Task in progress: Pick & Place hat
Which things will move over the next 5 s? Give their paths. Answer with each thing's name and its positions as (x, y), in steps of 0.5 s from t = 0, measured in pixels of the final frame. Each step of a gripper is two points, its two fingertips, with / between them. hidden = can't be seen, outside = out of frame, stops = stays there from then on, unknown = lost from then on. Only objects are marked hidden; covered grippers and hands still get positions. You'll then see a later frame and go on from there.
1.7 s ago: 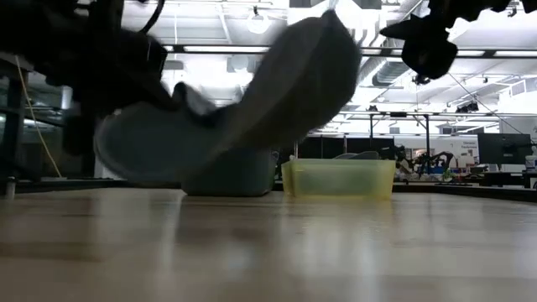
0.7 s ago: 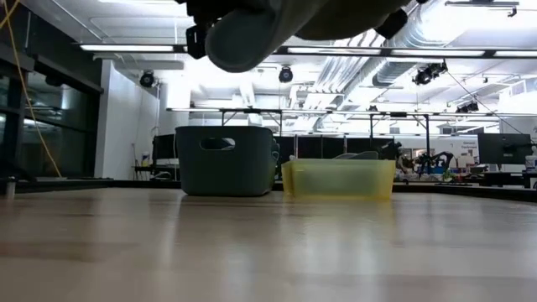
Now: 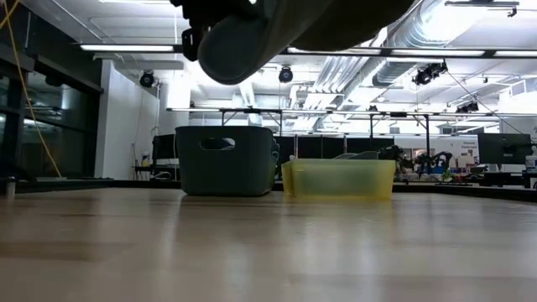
gray baseball cap: (305, 15) (306, 17) (307, 27) (314, 65) (346, 81) (372, 29) (365, 3) hidden hidden (379, 2) (388, 3)
robot's left gripper: (253, 22)/(253, 21) (253, 23)/(253, 22) (253, 24)/(253, 23) (255, 40)/(259, 21) (249, 59)/(260, 30) (267, 59)/(283, 34) (302, 10)/outside outside outside outside outside
robot's right gripper: outside/(300, 22) (302, 7)/(284, 37) (284, 11)/(282, 14) (280, 36)/(280, 36) (309, 59)/(309, 59) (352, 1)/(352, 1) outside outside outside outside outside

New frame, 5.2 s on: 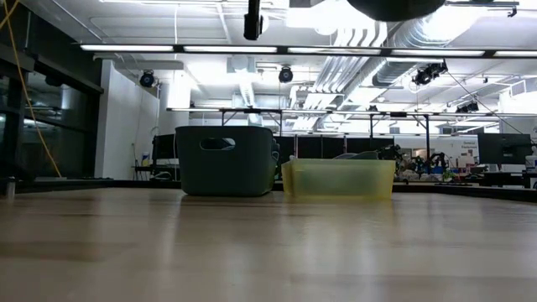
gray baseball cap: (394, 4) (387, 14) (393, 25) (402, 34) (406, 39) (415, 46) (431, 55) (431, 73) (415, 88) (376, 105) (342, 133)
robot's left gripper: outside outside (321, 7)/(322, 7) (331, 20)/(331, 19) (336, 16)/(336, 15) (336, 16)/(338, 11) (331, 26)/(339, 6) (301, 33)/(314, 14) (297, 61)/(310, 45) (295, 53)/(307, 34) (251, 62)/(257, 45)
robot's right gripper: outside outside outside outside outside outside (374, 10)/(374, 11) (383, 22)/(383, 22) (399, 44)/(399, 45) (362, 65)/(362, 65) (339, 95)/(339, 95)

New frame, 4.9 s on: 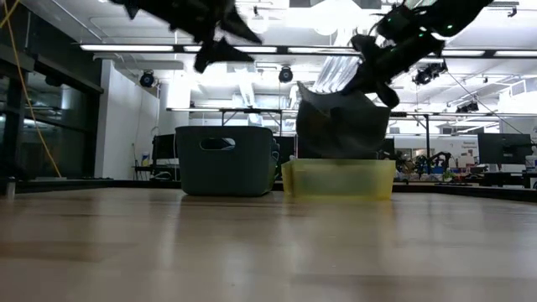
gray baseball cap: (342, 128) (340, 154) (339, 165) (338, 170) stops
robot's left gripper: (257, 59)/(264, 43) (237, 72)/(240, 55) (231, 68)/(231, 52) (229, 68)/(229, 52) (229, 71)/(229, 54) (228, 65)/(226, 47) (207, 46)/(205, 27) (180, 60)/(178, 39) (152, 70)/(151, 49) (149, 75)/(148, 55) (148, 82)/(149, 62)
robot's right gripper: (342, 93)/(342, 94) (340, 121)/(341, 121) (335, 149)/(336, 149) (338, 164)/(338, 164) (334, 164)/(338, 166) (328, 139)/(338, 146) (345, 70)/(349, 77) (372, 49)/(373, 58) (416, 30)/(413, 42) (423, 22)/(418, 35) (423, 28)/(416, 42)

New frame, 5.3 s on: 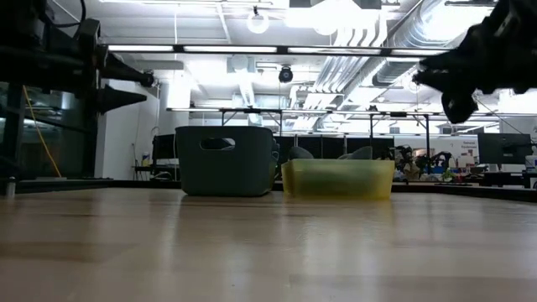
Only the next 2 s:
robot's right gripper: (420, 60)/(414, 72) (422, 74)/(416, 85) stops

